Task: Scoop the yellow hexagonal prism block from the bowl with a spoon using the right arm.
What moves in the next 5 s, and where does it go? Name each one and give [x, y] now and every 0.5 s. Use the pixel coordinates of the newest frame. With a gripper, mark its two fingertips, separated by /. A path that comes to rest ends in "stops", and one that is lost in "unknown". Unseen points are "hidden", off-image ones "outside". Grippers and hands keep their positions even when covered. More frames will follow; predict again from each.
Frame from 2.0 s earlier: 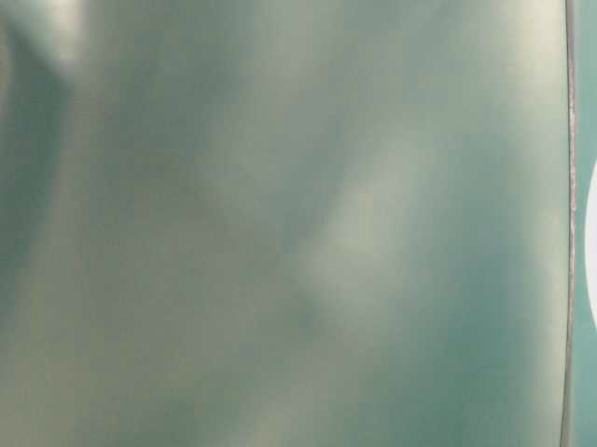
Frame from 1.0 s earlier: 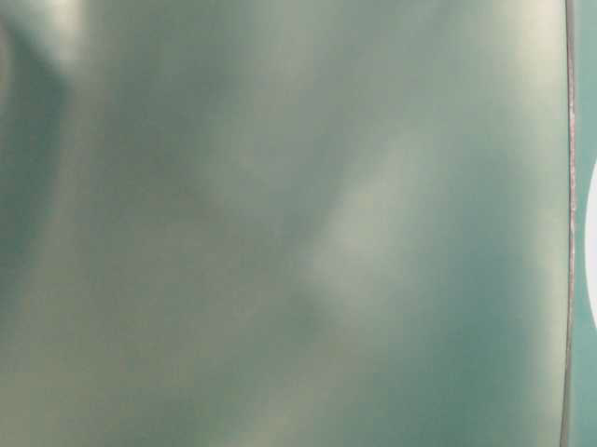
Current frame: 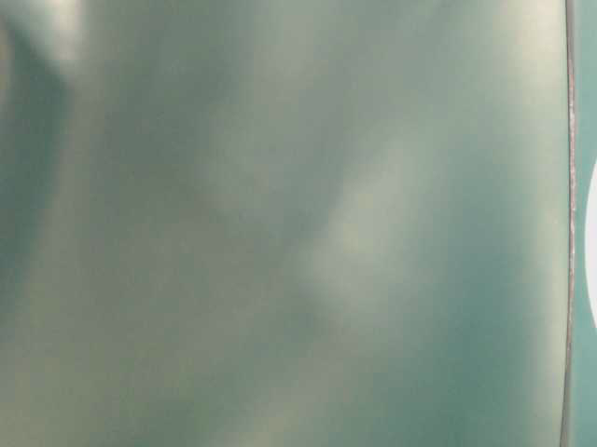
red spoon: hidden hidden hidden hidden hidden hidden hidden hidden [566, 78] [553, 113] [565, 136]
robot's right gripper: outside outside outside outside outside outside outside outside [515, 26]/[512, 45] [494, 101]/[499, 103] [535, 138]/[537, 134]

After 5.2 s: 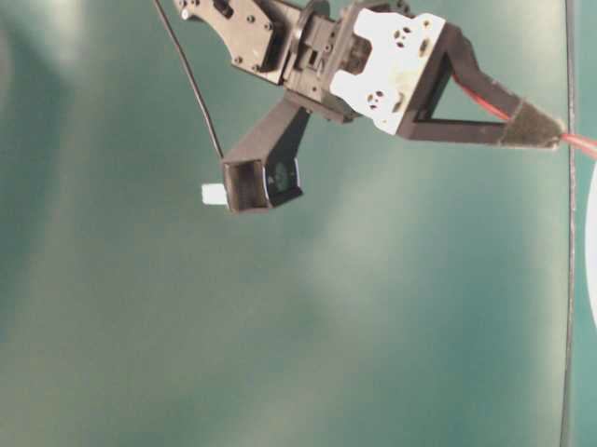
red spoon: [574, 142] [588, 132] [595, 129] hidden [595, 157] [595, 194] [582, 212] [551, 220] [477, 214] [409, 191] [391, 177]
yellow hexagonal prism block: hidden hidden hidden hidden hidden hidden hidden [576, 302] [489, 287] [415, 266] [397, 253]
robot's right gripper: [548, 135]/[548, 132] [574, 125]/[566, 120] outside outside outside outside/[590, 231] [583, 253]/[576, 234] [525, 225]/[526, 209] [430, 205]/[442, 192] [360, 175]/[380, 166] [350, 162]/[371, 155]

